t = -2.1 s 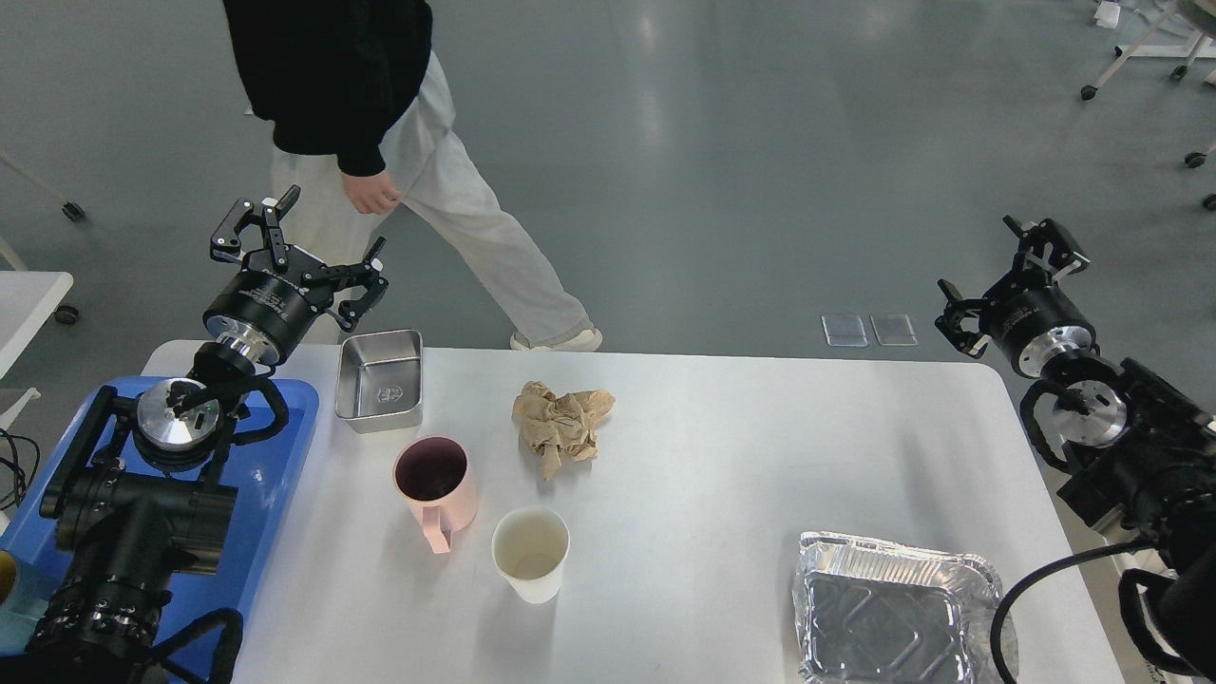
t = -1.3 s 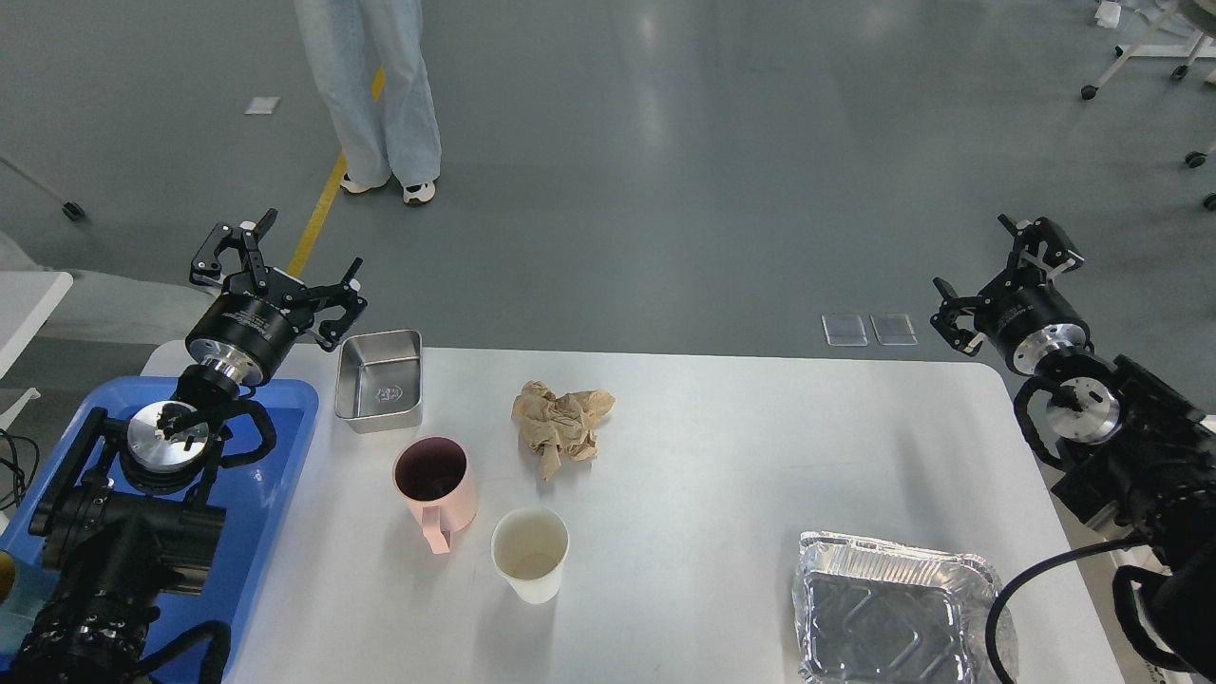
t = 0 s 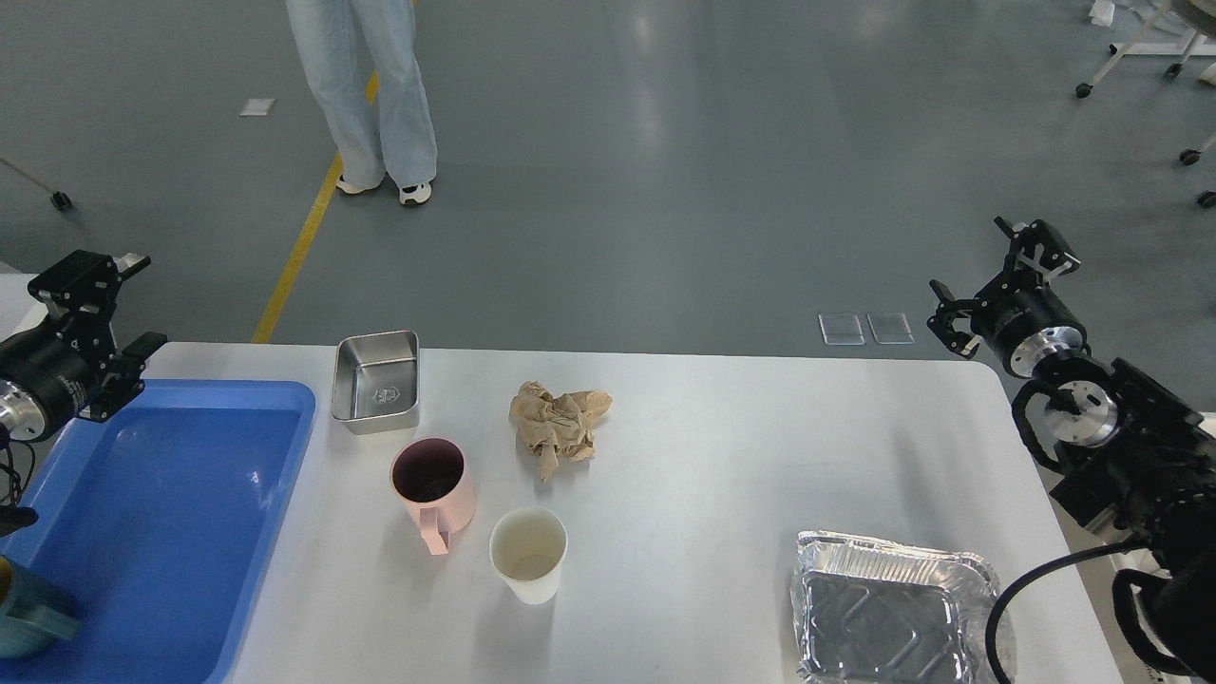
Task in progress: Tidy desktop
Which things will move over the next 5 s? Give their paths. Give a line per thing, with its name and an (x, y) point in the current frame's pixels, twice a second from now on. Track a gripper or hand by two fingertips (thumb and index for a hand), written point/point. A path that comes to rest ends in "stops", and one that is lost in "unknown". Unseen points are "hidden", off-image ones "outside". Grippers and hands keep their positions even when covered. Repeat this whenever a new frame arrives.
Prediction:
robot's left gripper: (138, 264)/(149, 333) (143, 354)/(86, 394) (40, 284)/outside outside (87, 462)/(56, 528) (46, 534)/outside (1, 509)/outside (1, 514)/outside (61, 601)/outside outside (93, 565)/outside
robot's right gripper: (993, 219)/(935, 276) (993, 235)/(936, 291) (984, 235)/(927, 291) (961, 232)/(906, 288) (940, 234)/(891, 293) (939, 238)/(890, 297) (925, 242)/(877, 301) (922, 246)/(874, 305) (918, 245)/(872, 305) (905, 251)/(864, 313) (900, 252)/(861, 314)

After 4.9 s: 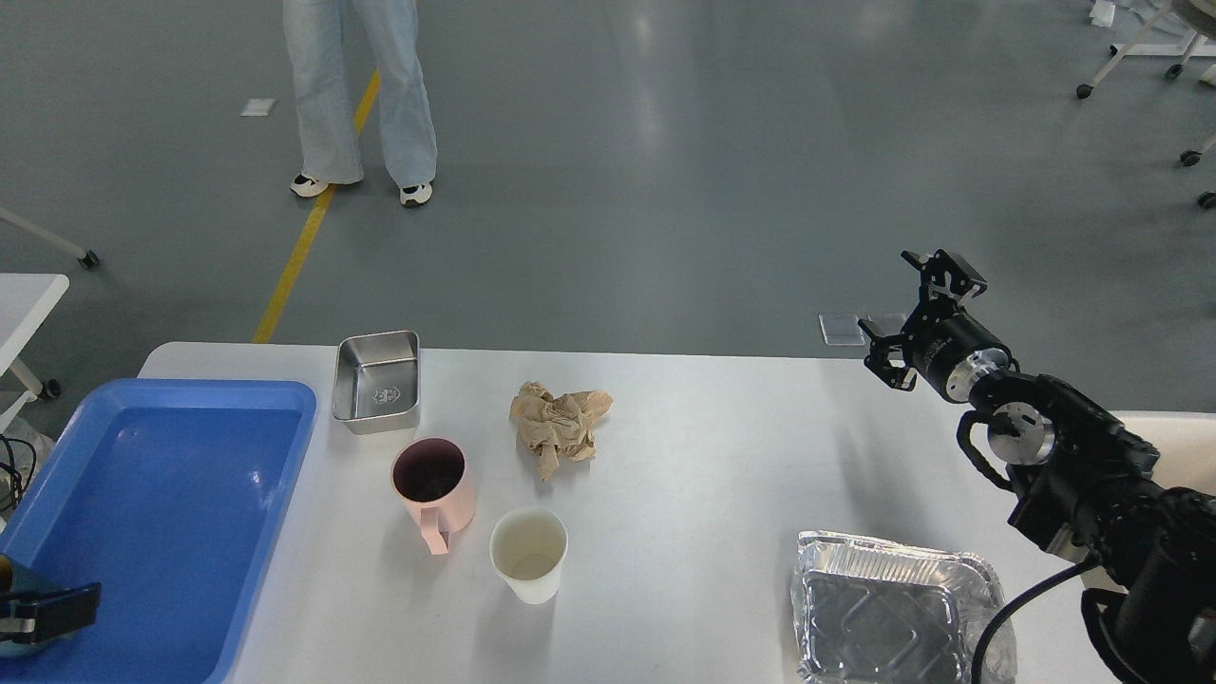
robot's left gripper: (94, 589)/outside (102, 565)/outside (102, 563)/outside (95, 557)/outside (94, 571)/outside (62, 436)/outside (75, 421)/outside (116, 379)/(35, 396) (106, 343)/(28, 361) (131, 369)/(69, 402) (342, 397)/(283, 405)
robot's right gripper: (900, 253)/(861, 315) (899, 256)/(861, 318) (886, 256)/(848, 317) (890, 250)/(852, 313) (894, 250)/(855, 312) (896, 253)/(858, 315) (896, 264)/(858, 326) (893, 263)/(856, 325) (892, 264)/(855, 326) (869, 275)/(836, 337) (868, 277)/(835, 340)

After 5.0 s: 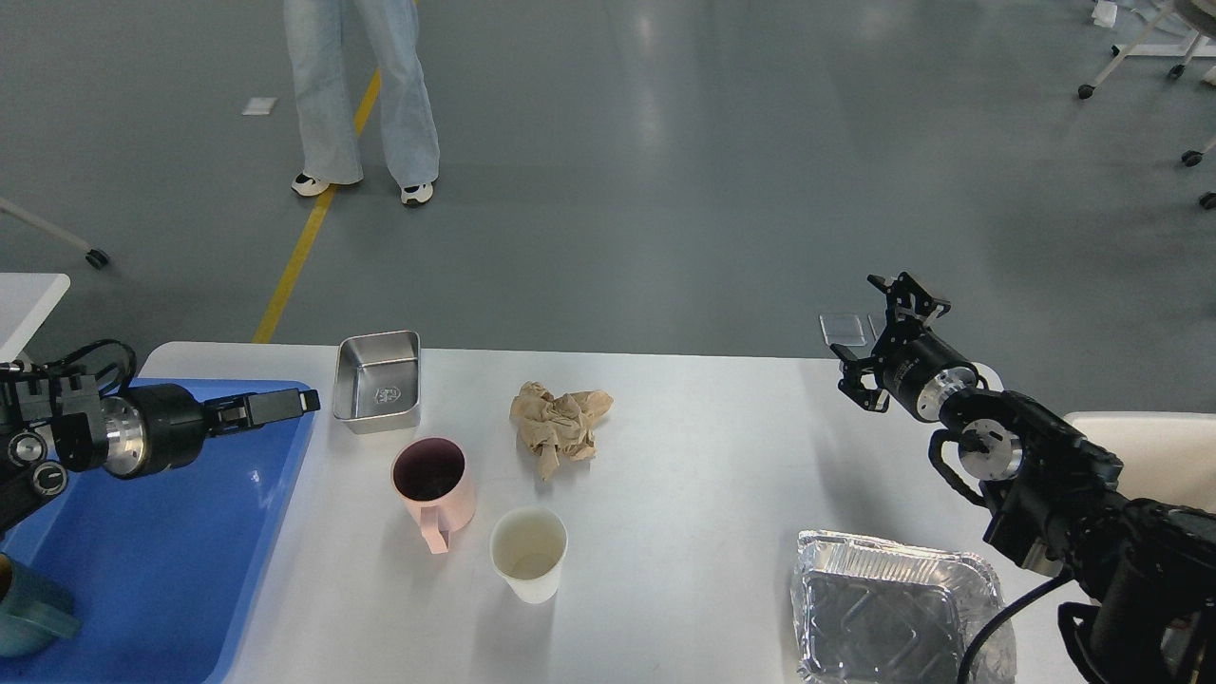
pink mug: (437, 488) (437, 488) (437, 488) (432, 491) (436, 494) (399, 439) (286, 312) (251, 336) (434, 465) (492, 511) (491, 522)
small steel container: (380, 378) (380, 378) (380, 378) (380, 378) (380, 378) (380, 378) (380, 378) (380, 378) (403, 370) stops
robot's left gripper: (323, 394)/(264, 405) (438, 433)/(383, 422) (425, 449)/(379, 434) (397, 470)/(395, 469) (406, 466)/(406, 466) (369, 415)/(368, 414) (247, 276)/(240, 276) (145, 219)/(137, 218) (74, 342)/(68, 342) (88, 346)/(83, 346) (160, 353)/(108, 357)

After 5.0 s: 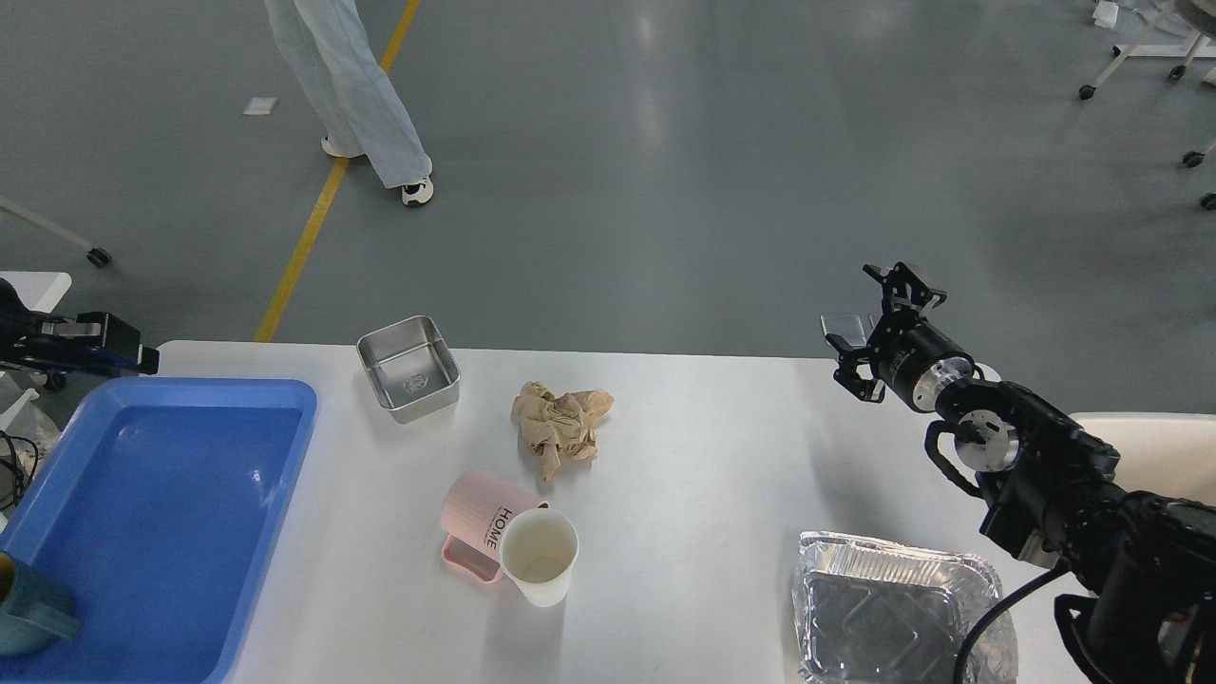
pink mug: (490, 523) (490, 523) (490, 523) (490, 523) (490, 523) (490, 523) (490, 523) (490, 523) (490, 523) (490, 523) (448, 502)
hand on the left: outside outside outside outside outside outside outside outside (107, 116)/(101, 133) (245, 113)/(234, 125) (315, 110)/(301, 116)
hand on the right: outside outside outside outside outside outside outside outside (265, 83)/(289, 112) (419, 389)/(466, 387) (429, 472)/(488, 502)
robot's left gripper: (164, 354)/(109, 359) (59, 337)/outside (2, 260)/outside (264, 367)/(200, 381) (356, 466)/(291, 475) (416, 524)/(353, 522) (404, 524)/(341, 521) (448, 529)/(390, 521) (432, 530)/(386, 519) (412, 458)/(354, 449) (167, 303)/(93, 319)

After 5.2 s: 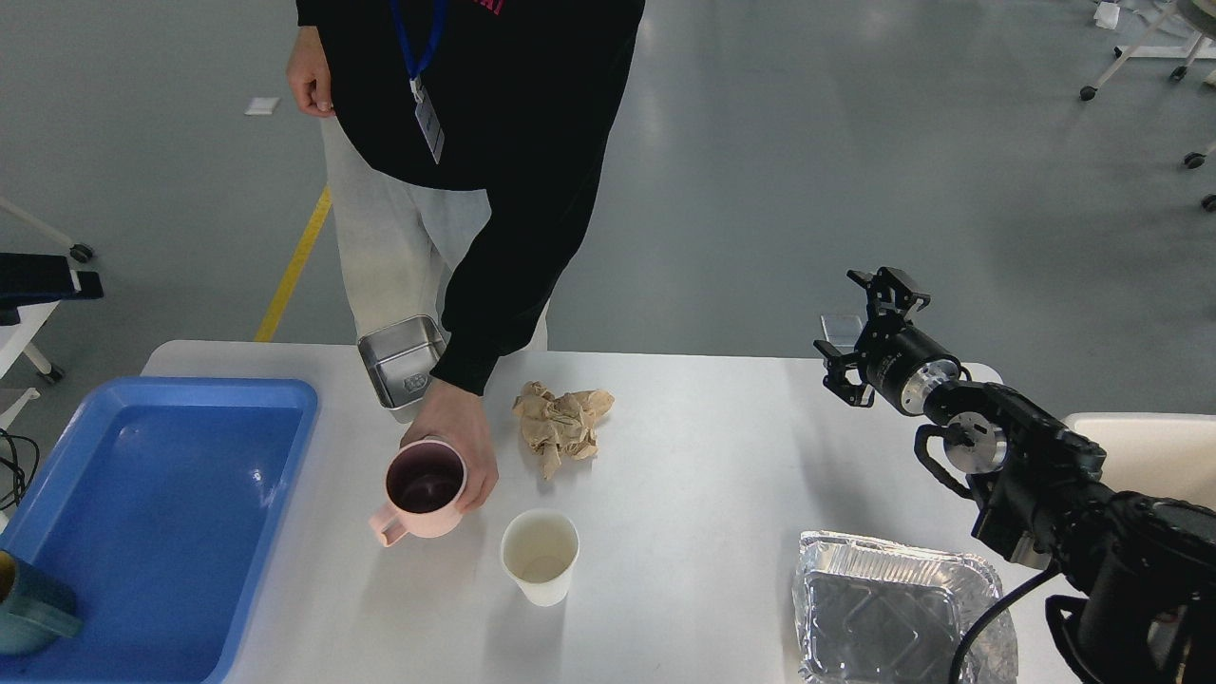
pink mug: (424, 490) (394, 496) (393, 498) (393, 498) (393, 498) (394, 499) (391, 496) (337, 445) (154, 304) (56, 289) (89, 437)
hand on the left: (325, 108)/(310, 112) (293, 92)/(282, 99) (268, 85)/(260, 93) outside outside outside outside outside outside outside outside
hand on the right: (401, 452)/(462, 507) (379, 287)/(394, 324) (300, 145)/(310, 159) (196, 114)/(207, 129) outside outside outside outside outside outside outside
robot's left gripper: (73, 269)/outside outside (152, 277)/(80, 300) (348, 413)/(285, 409) (399, 457)/(343, 443) (385, 466)/(366, 461) (367, 478)/(367, 478) (336, 448)/(336, 448) (123, 295)/(123, 295) outside (42, 449)/(42, 449)

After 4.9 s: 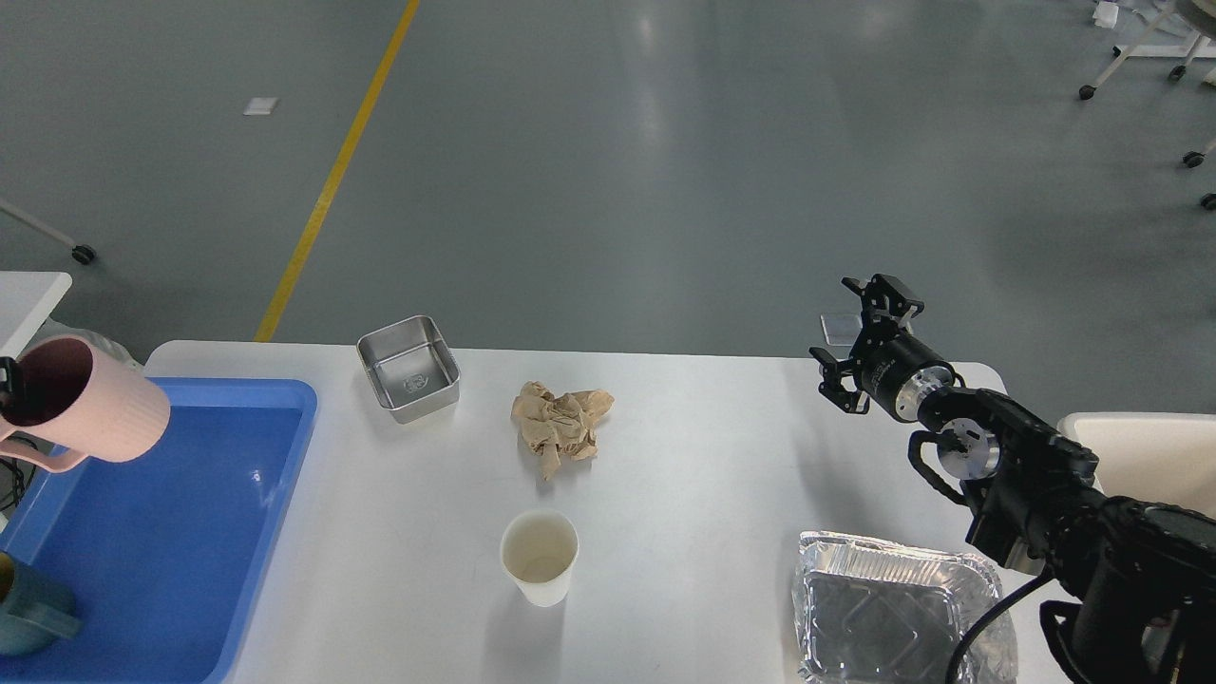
pink mug: (84, 401) (102, 538) (140, 591) (151, 591) (161, 595) stops
robot's left gripper: (37, 399)/(37, 399) (60, 539)/(60, 539) (96, 583)/(93, 584) (140, 569)/(83, 582) (129, 487)/(54, 519) (61, 289)/outside (28, 263)/outside (8, 220)/outside (212, 291)/(146, 327) (350, 331)/(293, 365) (379, 358)/(324, 394)

